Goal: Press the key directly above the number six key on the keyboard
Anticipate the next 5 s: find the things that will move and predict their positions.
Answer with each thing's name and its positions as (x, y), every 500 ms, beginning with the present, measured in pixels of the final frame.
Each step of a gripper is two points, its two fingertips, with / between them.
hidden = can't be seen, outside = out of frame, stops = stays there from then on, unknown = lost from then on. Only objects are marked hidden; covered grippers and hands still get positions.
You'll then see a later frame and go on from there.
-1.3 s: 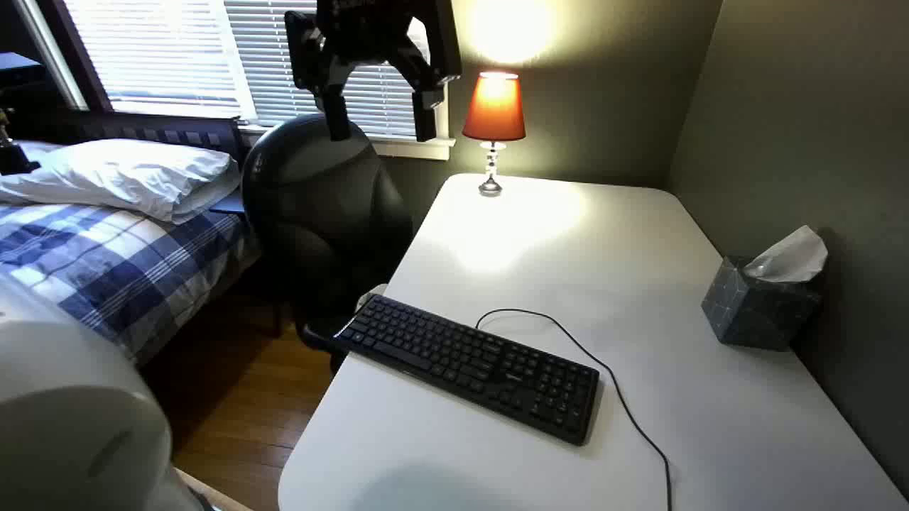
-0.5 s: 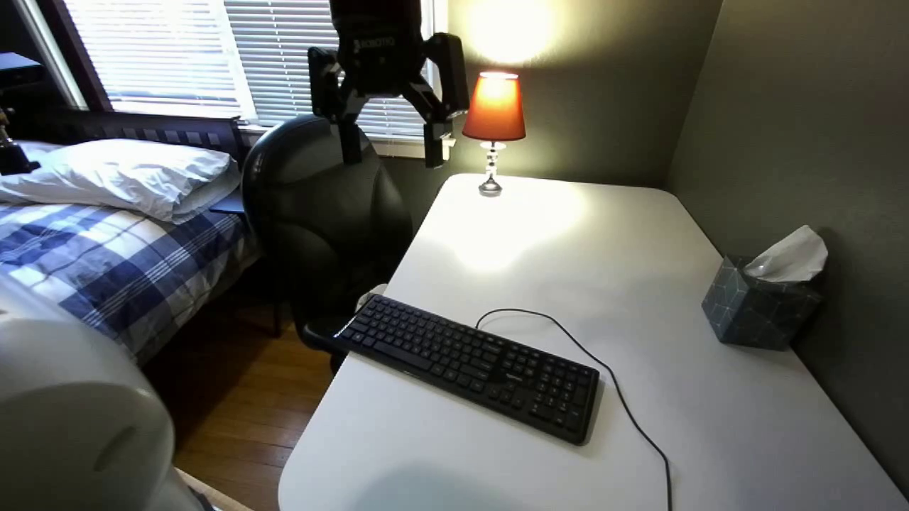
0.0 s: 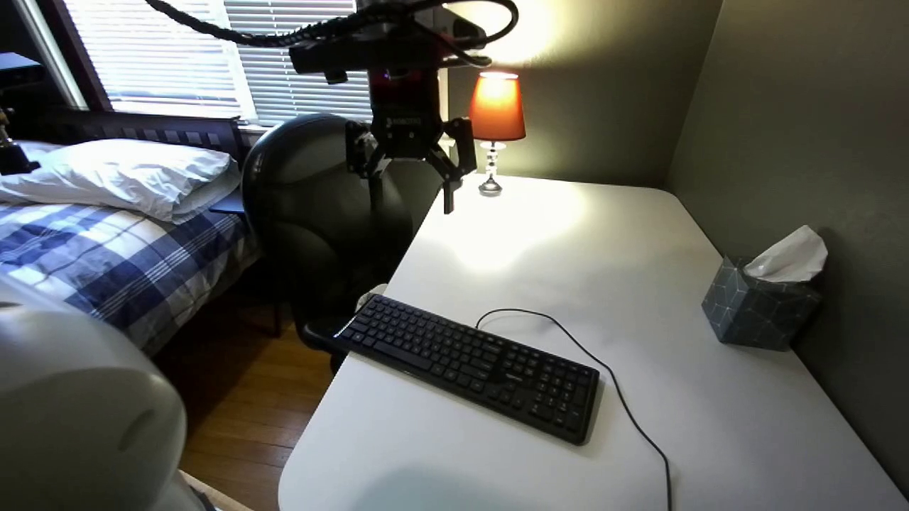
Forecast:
gripper: (450, 212)/(383, 210) (442, 254)/(381, 251) (435, 278)/(381, 267) (435, 281)/(381, 269) (438, 286)/(389, 274) (433, 295)/(398, 286) (421, 300)/(413, 298) (418, 302)/(417, 302) (419, 308)/(419, 307) (422, 313)/(422, 313) (424, 315)/(423, 315)

